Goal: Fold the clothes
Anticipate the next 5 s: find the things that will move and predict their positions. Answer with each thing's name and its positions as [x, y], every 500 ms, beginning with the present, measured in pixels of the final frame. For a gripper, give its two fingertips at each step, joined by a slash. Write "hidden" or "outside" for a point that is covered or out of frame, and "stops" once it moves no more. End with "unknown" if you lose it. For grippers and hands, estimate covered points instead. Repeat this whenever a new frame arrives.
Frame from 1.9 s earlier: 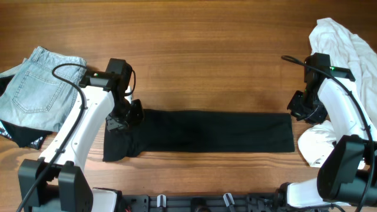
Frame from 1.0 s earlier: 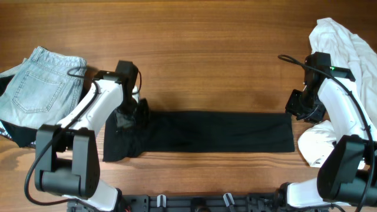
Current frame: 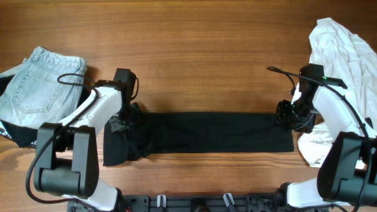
black garment: [195, 134] [192, 132] [192, 121] [191, 110] [179, 112] [177, 112] [177, 112] [176, 112] [174, 112] [165, 112] [144, 111]
robot's left gripper: [130, 129]/[132, 128] [128, 123]/[131, 121] [128, 96]/[135, 93] [107, 110]/[132, 96] [107, 110]/[132, 96] [107, 111]/[132, 96] [107, 110]/[132, 96] [107, 110]/[132, 96] [106, 120]/[131, 106] [131, 117]/[135, 115] [101, 112]/[101, 112]
robot's right gripper: [276, 122]/[295, 129] [278, 124]/[280, 125] [276, 92]/[279, 93] [272, 81]/[273, 82] [223, 96]/[225, 96] [191, 109]/[204, 106] [212, 93]/[225, 90] [198, 117]/[209, 113] [227, 88]/[247, 87] [228, 88]/[248, 87] [235, 86]/[255, 86]

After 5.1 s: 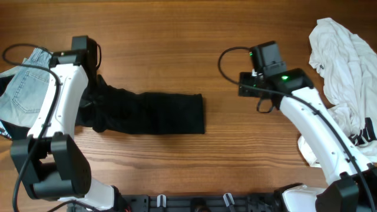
black garment: [140, 111] [166, 113] [173, 112] [171, 112] [172, 112] [174, 112] [174, 112] [176, 113] [189, 112] [192, 114] [195, 115]
robot's left gripper: [94, 104]/[94, 104] [158, 104]/[159, 104] [187, 101]/[200, 102] [126, 77]/[144, 70] [135, 110]/[151, 104] [138, 113]/[154, 107] [132, 76]/[149, 68] [135, 117]/[152, 109] [139, 118]/[156, 110] [156, 94]/[176, 84] [189, 103]/[190, 103]
robot's right gripper: [243, 83]/[263, 84] [254, 81]/[274, 84] [254, 80]/[274, 83] [204, 100]/[220, 94] [193, 115]/[193, 115] [220, 108]/[228, 107] [200, 112]/[207, 110] [194, 130]/[201, 128] [232, 94]/[242, 93] [236, 78]/[249, 76] [237, 80]/[249, 78]

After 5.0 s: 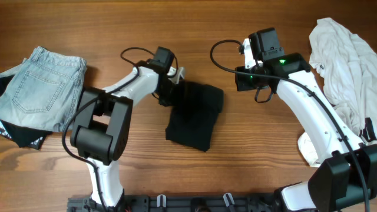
black garment: [195, 115] [103, 88] [47, 76] [46, 84] [50, 87] [47, 88] [42, 86] stops
robot's left gripper: [189, 103]/[190, 103] [83, 52]/[84, 51] [13, 80]/[22, 65] [7, 58]/[27, 34] [49, 88]/[62, 66] [63, 53]/[86, 39] [118, 101]/[146, 94] [117, 108]/[149, 105] [103, 121]/[136, 121] [103, 127]/[136, 126] [103, 127]/[136, 127]
robot's right gripper: [237, 80]/[249, 78] [237, 81]/[249, 79] [237, 81]/[249, 79] [237, 80]/[249, 79] [237, 82]/[250, 81] [226, 75]/[251, 74] [234, 75]/[260, 81] [251, 91]/[279, 97] [267, 101]/[297, 108] [264, 101]/[294, 109] [266, 105]/[296, 106]

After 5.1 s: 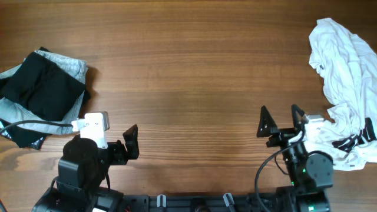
robot's left gripper: [103, 127]/[136, 127] [103, 127]/[136, 127] [103, 127]/[136, 127] [101, 127]/[135, 126] [93, 126]/[123, 119] [98, 114]/[126, 111] [99, 114]/[127, 111] [99, 114]/[127, 111] [97, 112]/[129, 113] [101, 111]/[133, 114] [101, 111]/[133, 114]
robot's right gripper: [262, 108]/[292, 106] [255, 113]/[287, 106] stops

